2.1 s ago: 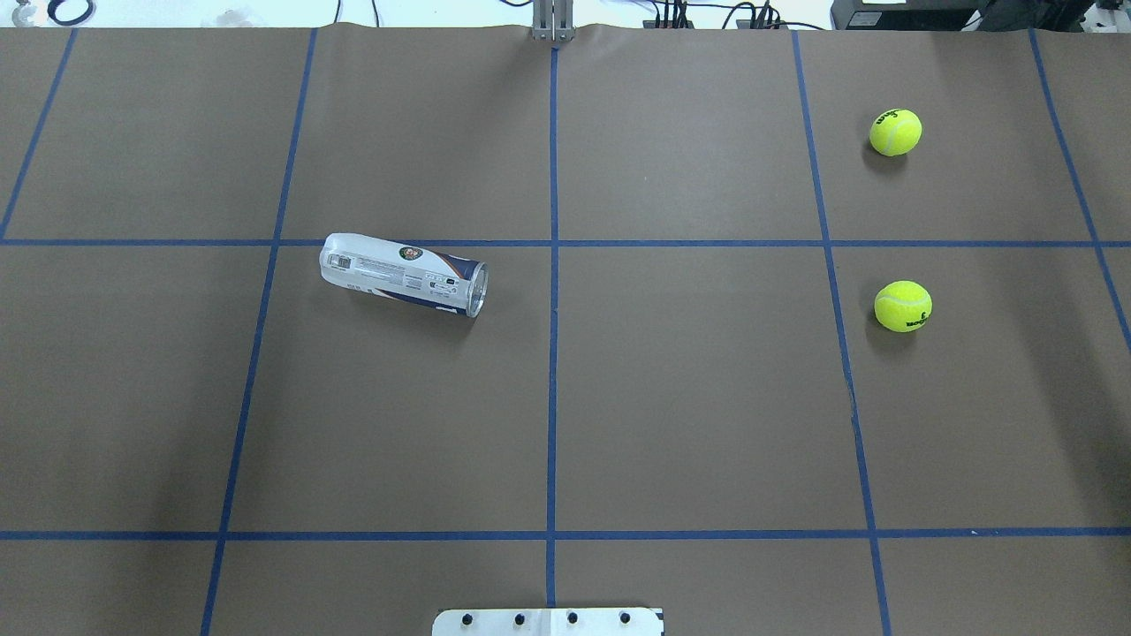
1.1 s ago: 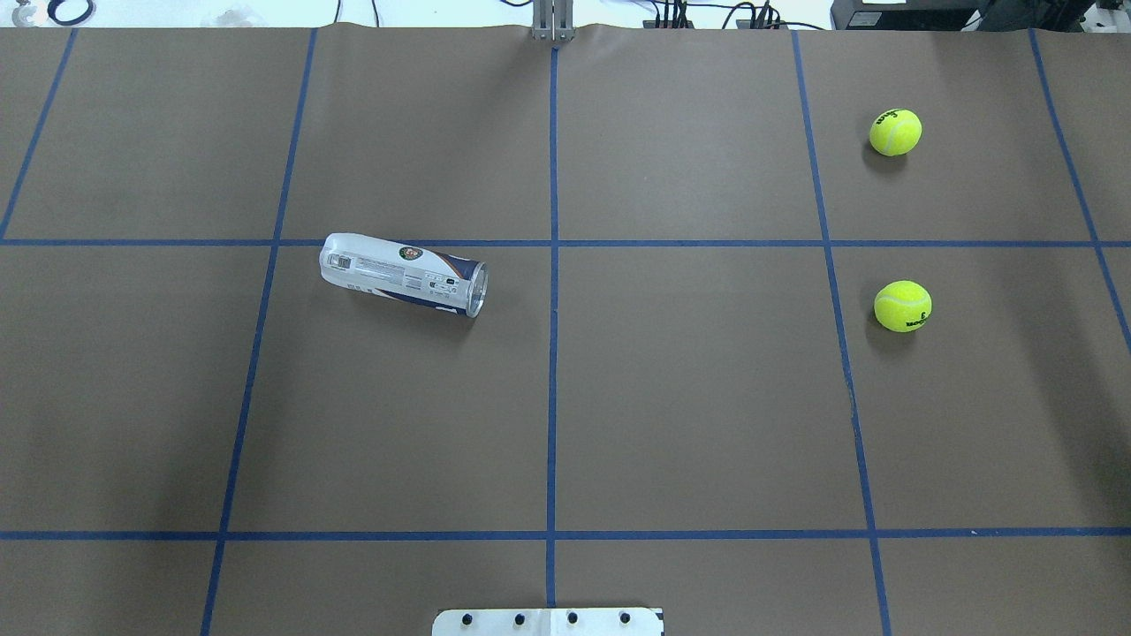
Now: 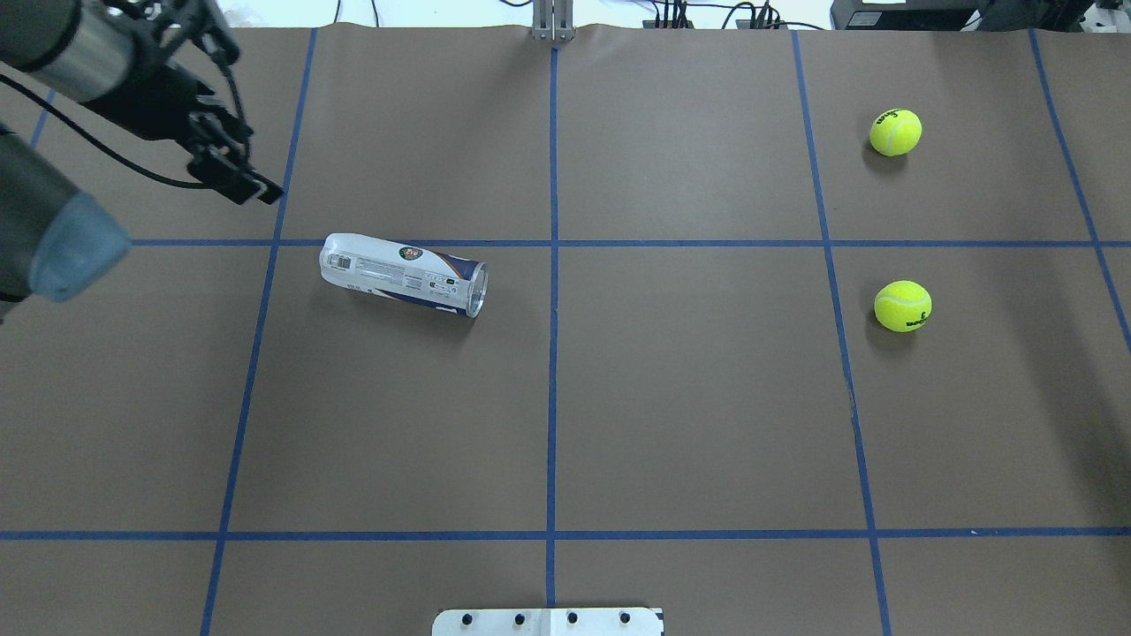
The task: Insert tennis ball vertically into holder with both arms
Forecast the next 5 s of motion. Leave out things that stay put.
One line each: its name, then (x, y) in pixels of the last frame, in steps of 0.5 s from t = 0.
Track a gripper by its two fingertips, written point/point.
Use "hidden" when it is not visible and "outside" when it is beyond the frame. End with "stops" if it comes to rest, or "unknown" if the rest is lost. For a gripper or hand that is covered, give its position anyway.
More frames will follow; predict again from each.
robot's left gripper: (246, 140)/(272, 196) (426, 166)/(430, 239) (467, 225)/(454, 295) (475, 262)/(459, 328) (483, 265)/(468, 327) (489, 256)/(475, 317) (486, 251)/(472, 315) (482, 247)/(468, 310) (480, 251)/(466, 313) stops

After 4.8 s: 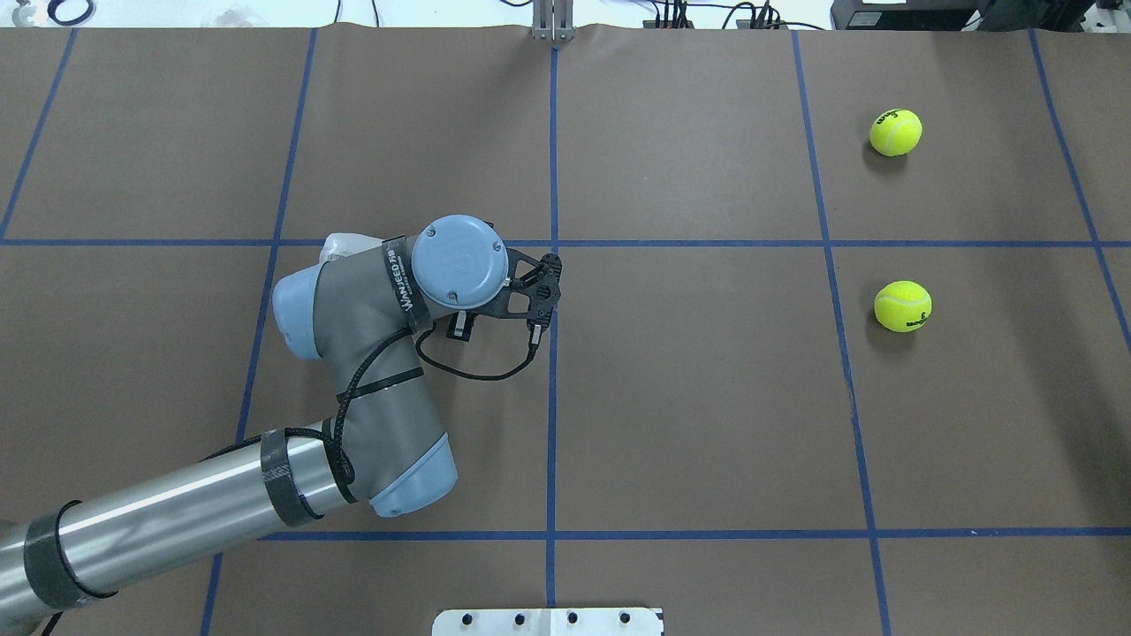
clear tennis ball can: (405, 276) (416, 248) (426, 221) (441, 200) (469, 200) (485, 203) (477, 216) (487, 226) (487, 233) (484, 244) (484, 247)
robot's left gripper: (477, 256)/(463, 316) (475, 258)/(465, 307) (484, 219)/(475, 273) (499, 165)/(505, 228) (513, 144)/(549, 202) (455, 145)/(497, 196) (444, 166)/(482, 212) (455, 174)/(493, 216) (453, 184)/(490, 223) (446, 184)/(491, 232) (454, 168)/(502, 219)

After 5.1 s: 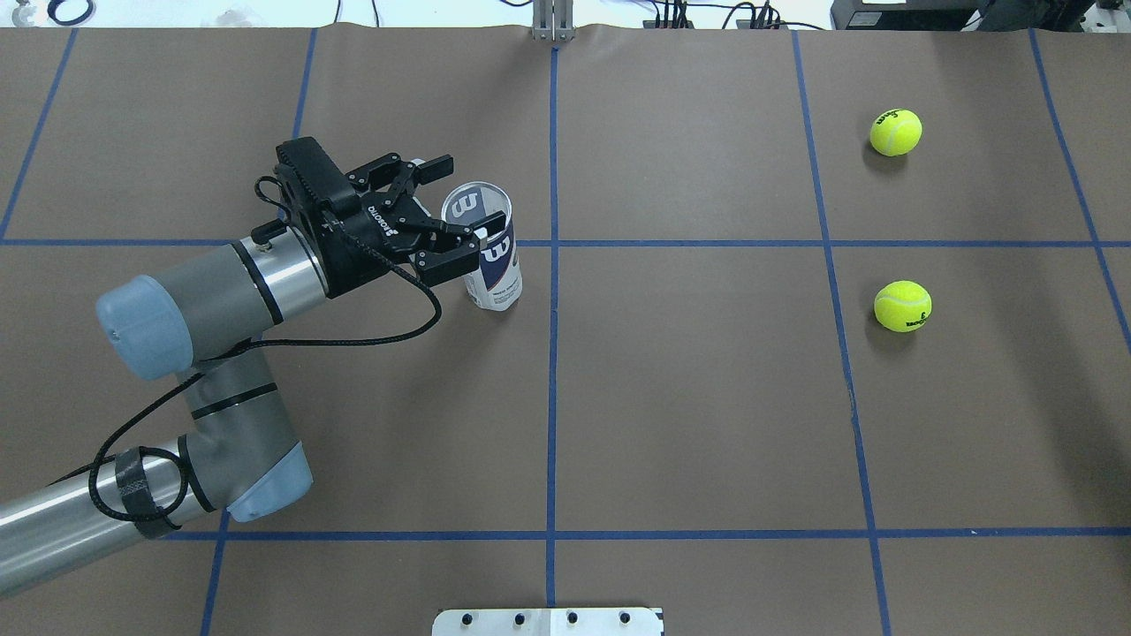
yellow tennis ball: (903, 306) (903, 306) (903, 306) (903, 306) (903, 306) (904, 306) (906, 302) (910, 295) (914, 245) (896, 193) (888, 180)
robot's left gripper: (453, 162)/(502, 214) (361, 160)/(408, 213) (272, 208)/(317, 255) (308, 236)/(350, 281) (324, 232)/(365, 277) (326, 231)/(367, 276) (326, 231)/(368, 276) (332, 229)/(373, 274) (386, 259)/(428, 305) (446, 283)/(492, 327) (449, 277)/(495, 321)
robot's right gripper: outside outside (1077, 210)/outside (932, 259)/(999, 261) (879, 283)/(941, 280) (878, 301)/(939, 296) (878, 311)/(935, 306) (881, 303)/(924, 299) (883, 247)/(926, 247) (866, 195)/(910, 195) (850, 176)/(894, 176)

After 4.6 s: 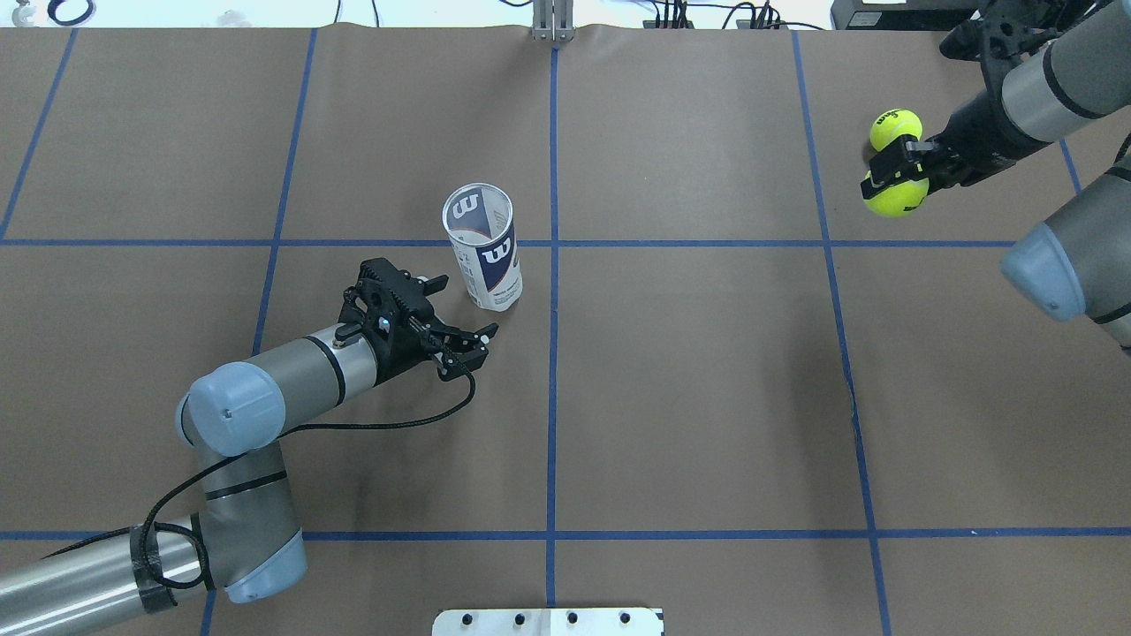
yellow tennis ball: (894, 187) (887, 179) (880, 171) (878, 170) (878, 170) (874, 165) (811, 153) (728, 138) (639, 137) (568, 159) (538, 162)
robot's left gripper: (447, 282)/(493, 326) (449, 277)/(496, 320) (458, 263)/(506, 305) (450, 258)/(499, 298) (474, 253)/(523, 293) (471, 246)/(520, 284) (468, 245)/(516, 281) (476, 242)/(523, 278) (479, 242)/(526, 277) stops
robot's right gripper: (863, 191)/(907, 191) (849, 175)/(893, 176) (847, 173)/(892, 174) (847, 174)/(891, 174) (847, 174)/(891, 174) (844, 171)/(889, 171) (821, 155)/(866, 156) (719, 122)/(768, 130) (594, 134)/(649, 147) (528, 161)/(586, 173) (500, 157)/(558, 168)

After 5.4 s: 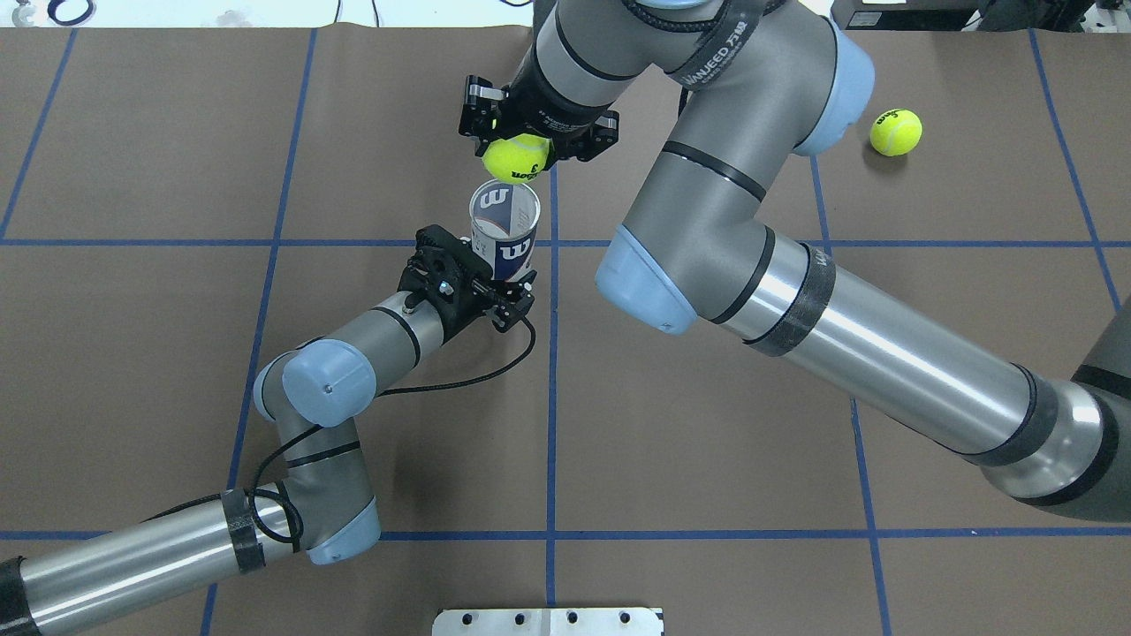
yellow tennis ball: (516, 152) (511, 177) (507, 224) (504, 274) stops
robot's right gripper: (483, 150)/(541, 162) (477, 176)/(534, 186) (478, 181)/(544, 191) (475, 175)/(554, 188) (481, 175)/(561, 188) (556, 144)/(632, 154) (687, 96)/(759, 94) (798, 78)/(862, 61) (861, 87)/(919, 62) (877, 114)/(932, 87) (869, 139)/(923, 112)

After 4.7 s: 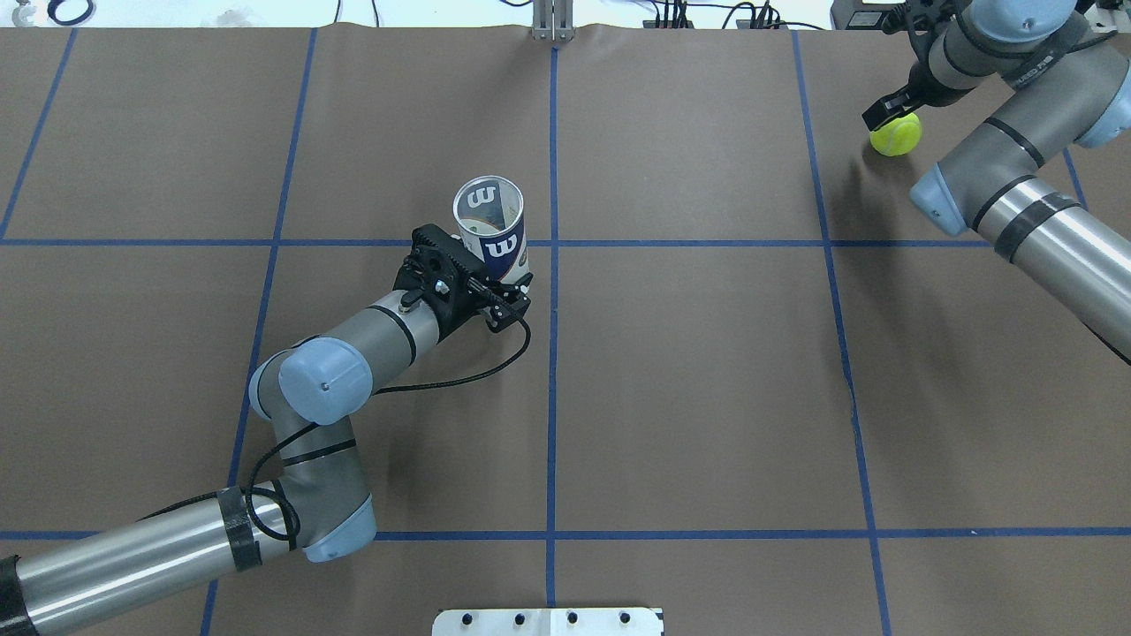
yellow tennis ball: (894, 132) (888, 110) (883, 87) (798, 72) (639, 71) (539, 123) (493, 177) (495, 203) (497, 227) (496, 240) (491, 239)
robot's right gripper: (874, 124)/(928, 97) (870, 144)/(921, 118) (871, 120)/(910, 103) (790, 49)/(835, 39) (609, 71)/(661, 75) (482, 119)/(541, 130) (460, 173)/(520, 181) (459, 190)/(518, 197) (444, 188)/(527, 196) stops

